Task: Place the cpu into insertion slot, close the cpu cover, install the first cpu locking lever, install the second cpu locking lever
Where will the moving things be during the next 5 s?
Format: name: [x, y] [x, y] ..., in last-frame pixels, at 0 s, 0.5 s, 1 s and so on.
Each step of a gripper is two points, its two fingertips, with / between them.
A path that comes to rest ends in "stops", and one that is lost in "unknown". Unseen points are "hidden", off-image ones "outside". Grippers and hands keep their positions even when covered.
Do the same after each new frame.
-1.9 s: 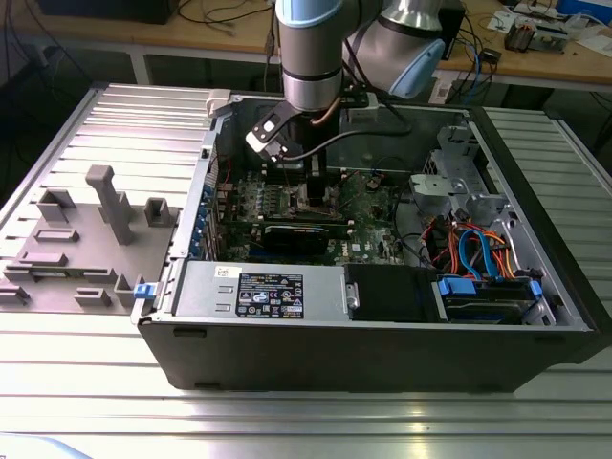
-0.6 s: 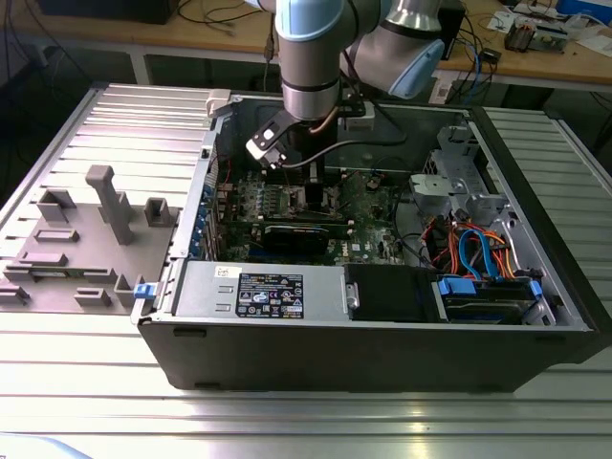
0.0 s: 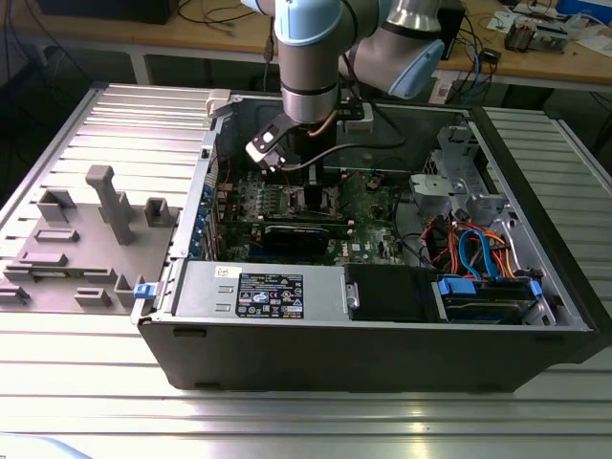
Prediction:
gripper: [313, 211]/[312, 193] [312, 213]/[312, 195] [312, 213]/[312, 195] [312, 214]/[312, 193] [313, 211]/[312, 191] [313, 206]/[313, 185] [313, 200]/[313, 182] [312, 194]/[312, 188] stops

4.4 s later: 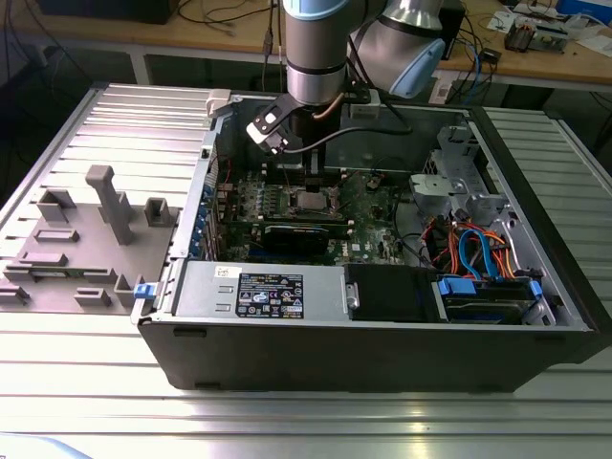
gripper: [312, 191]/[312, 190] [312, 191]/[312, 190] [312, 191]/[312, 190] [312, 186]/[312, 186] [311, 185]/[311, 185] [311, 181]/[311, 181] [311, 181]/[311, 181] [311, 181]/[311, 181] [311, 181]/[311, 181] [312, 179]/[312, 179] [312, 175]/[312, 175]

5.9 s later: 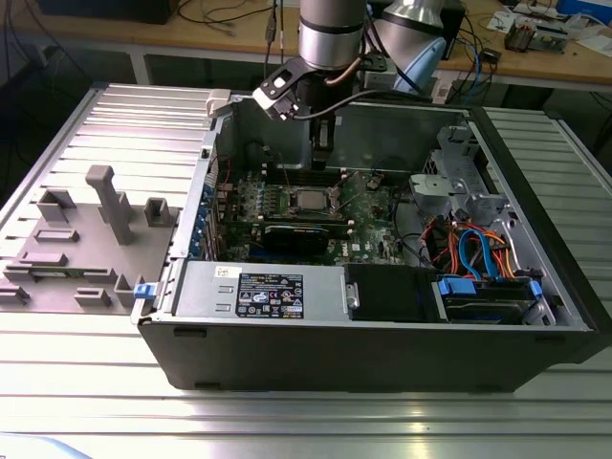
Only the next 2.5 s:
gripper: [317, 169]/[317, 168] [324, 169]/[324, 169] [325, 169]/[324, 169] [328, 169]/[328, 169] [332, 169]/[332, 169] [334, 169]/[334, 169]

